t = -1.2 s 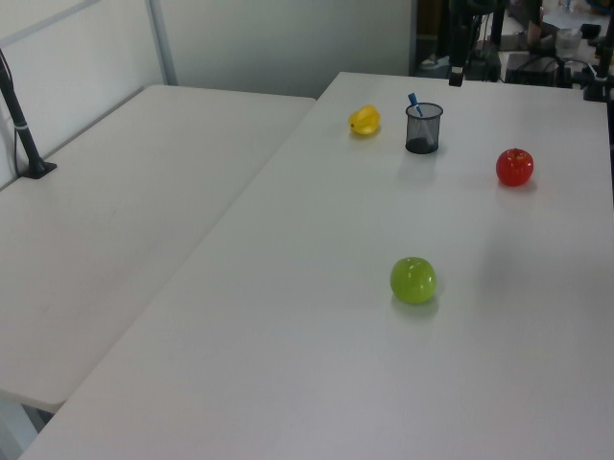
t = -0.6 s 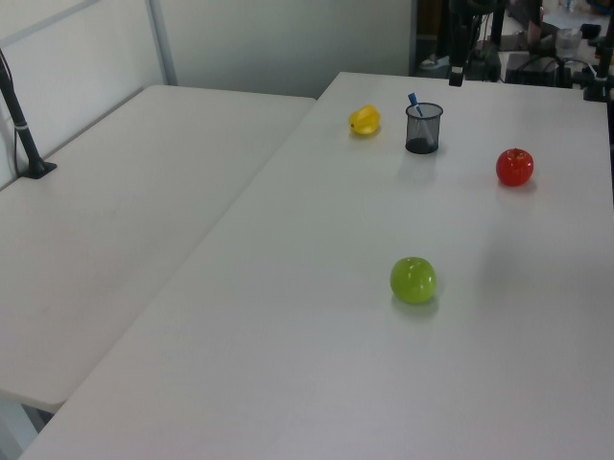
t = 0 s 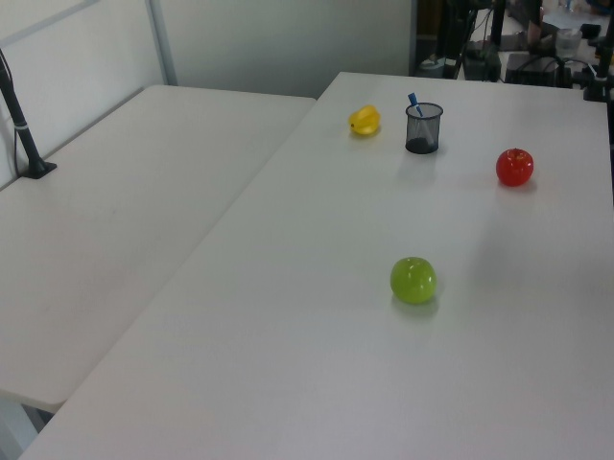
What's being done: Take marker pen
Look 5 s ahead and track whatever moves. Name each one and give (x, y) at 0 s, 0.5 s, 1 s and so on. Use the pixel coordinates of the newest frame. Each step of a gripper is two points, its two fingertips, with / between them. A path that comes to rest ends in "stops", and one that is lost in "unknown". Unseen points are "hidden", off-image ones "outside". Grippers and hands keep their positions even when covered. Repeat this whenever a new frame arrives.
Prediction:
blue and white marker pen: (421, 120) (421, 120) (421, 120) (421, 120) (421, 120) (421, 120) (421, 120) (426, 118) (424, 103) (424, 62) (433, 57)
gripper: (456, 61)/(446, 77) (445, 43)/(432, 59) (432, 41)/(415, 56) (422, 53)/(406, 71) (415, 70)/(402, 84) (415, 86)/(406, 95) (415, 93)/(406, 101) (412, 97)/(409, 100) (410, 83)/(407, 86) (413, 27)/(409, 30) (416, 23)/(412, 26)

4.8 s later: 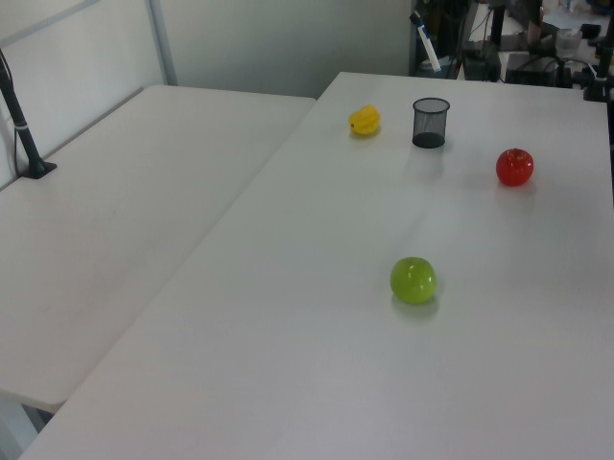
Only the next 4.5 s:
blue and white marker pen: (427, 45) (446, 81) (449, 147) (443, 200) (437, 229) (435, 242) (433, 248) stops
gripper: (417, 18)/(413, 20) (424, 58)/(420, 61) (426, 131)/(423, 133) (411, 189)/(410, 192) (406, 220)/(404, 224) (407, 222)/(402, 233) (403, 186)/(395, 204) (450, 106)/(441, 121) (494, 58)/(485, 71) (473, 53)/(462, 65)

